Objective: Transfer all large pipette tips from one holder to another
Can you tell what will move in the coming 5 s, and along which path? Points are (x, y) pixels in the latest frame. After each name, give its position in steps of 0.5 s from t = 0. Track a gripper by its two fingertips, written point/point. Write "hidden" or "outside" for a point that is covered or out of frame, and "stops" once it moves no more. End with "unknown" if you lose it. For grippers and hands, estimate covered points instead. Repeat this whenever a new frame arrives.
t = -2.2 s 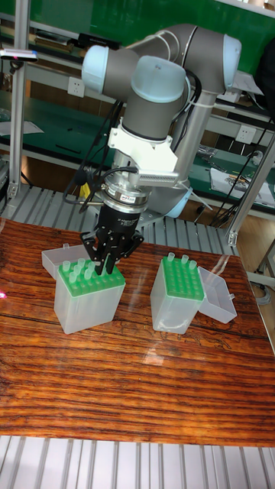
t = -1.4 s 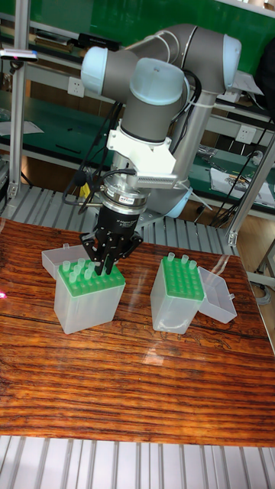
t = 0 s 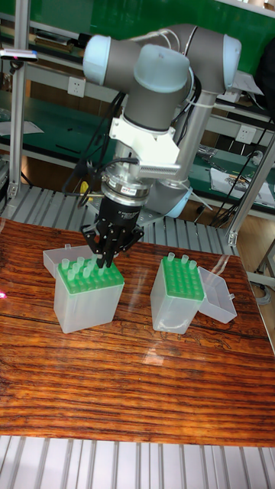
translucent large pipette tip: (98, 287) (100, 281) (104, 274) (105, 270) (106, 267) (108, 262) (110, 255) (112, 250) (126, 239) (142, 236) (169, 237)
translucent large pipette tip: (100, 287) (100, 288) (101, 288) (102, 289) (102, 290) (102, 290) (102, 290) (102, 290) (103, 292) stops
black two-finger gripper: (100, 267)/(108, 266) (103, 261)/(111, 261) (107, 253)/(115, 253) (109, 249)/(117, 249) (110, 246)/(118, 246) (112, 240)/(120, 240) (115, 233)/(124, 232) (118, 226)/(127, 226) (132, 217)/(141, 217) (147, 213)/(156, 213) (173, 214)/(182, 214)

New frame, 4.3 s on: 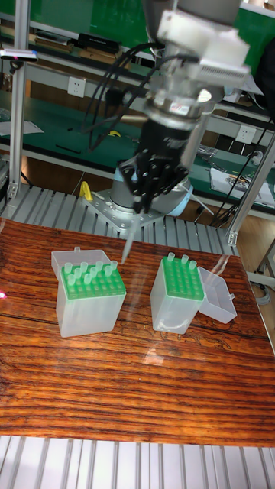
translucent large pipette tip: (132, 235) (158, 237) (185, 238) (191, 237) (193, 236) (200, 240) (207, 245) (207, 248) (206, 249) stops
black two-finger gripper: (137, 213)/(146, 213) (163, 213)/(172, 214) (189, 214)/(197, 215) (196, 213)/(204, 214) (199, 213)/(207, 214) (206, 219)/(214, 219) (213, 224)/(221, 225) (212, 226)/(221, 227) (210, 228)/(219, 228) stops

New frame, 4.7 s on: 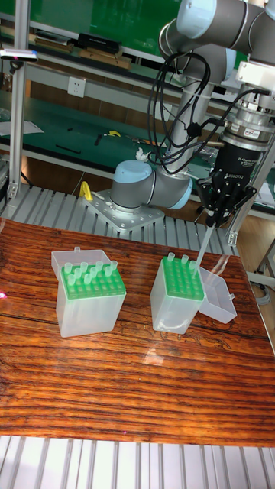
translucent large pipette tip: (204, 248) (204, 248) (205, 248) (204, 250) (203, 253) (202, 255) (186, 295) stops
black two-finger gripper: (209, 226)/(217, 227) (209, 226)/(218, 227) (210, 226)/(218, 227) (209, 229)/(218, 229) (208, 231)/(217, 232) (208, 234)/(216, 234) (205, 233)/(214, 234) (186, 238)/(196, 239) (168, 243)/(178, 244) (152, 248)/(162, 248) (145, 250)/(155, 250)

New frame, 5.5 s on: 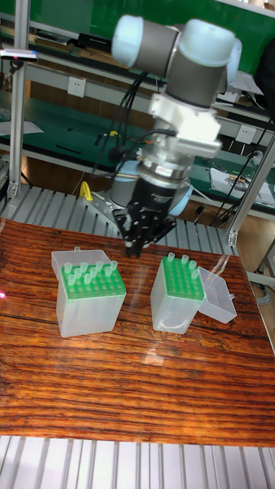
black two-finger gripper: (128, 257)/(138, 257) (119, 268)/(129, 268) (110, 279)/(120, 278) (107, 279)/(118, 278) (107, 277)/(118, 276) (106, 275)/(117, 274) (105, 275)/(116, 274) (104, 275)/(115, 274) (104, 275)/(115, 275) (104, 275)/(114, 274) (105, 274)/(115, 273)

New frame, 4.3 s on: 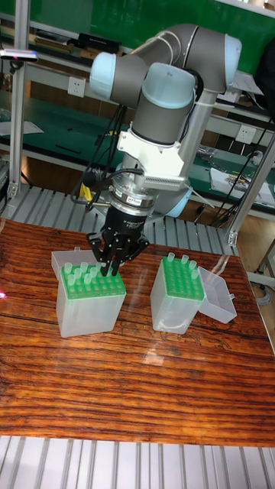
translucent large pipette tip: (103, 293) (103, 292) (104, 291) (108, 281) (114, 269) (118, 260) (118, 256) (118, 253) (120, 249) (122, 247) (127, 241)
clear lidded tip box with green rack: (89, 293) (89, 293) (89, 293) (90, 293) (91, 294) (92, 295) (92, 297) (93, 298) stops
black two-finger gripper: (104, 275)/(114, 275) (105, 274)/(114, 274) (106, 273)/(115, 272) (111, 262)/(120, 262) (117, 249)/(127, 249) (121, 240)/(131, 240) (121, 236)/(130, 236) (121, 232)/(130, 232) (123, 228)/(132, 229) (125, 225)/(135, 226) (130, 220)/(140, 221)

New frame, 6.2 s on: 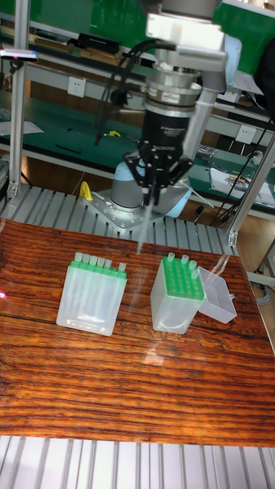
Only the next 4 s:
translucent large pipette tip: (146, 225) (163, 229) (167, 232) (181, 236) (195, 240) (200, 247) (205, 255) stops
black two-finger gripper: (146, 205)/(156, 205) (165, 208)/(174, 208) (169, 210)/(178, 211) (184, 214)/(193, 214) (197, 218)/(207, 219) (203, 226)/(212, 226) (209, 234)/(218, 234) stops

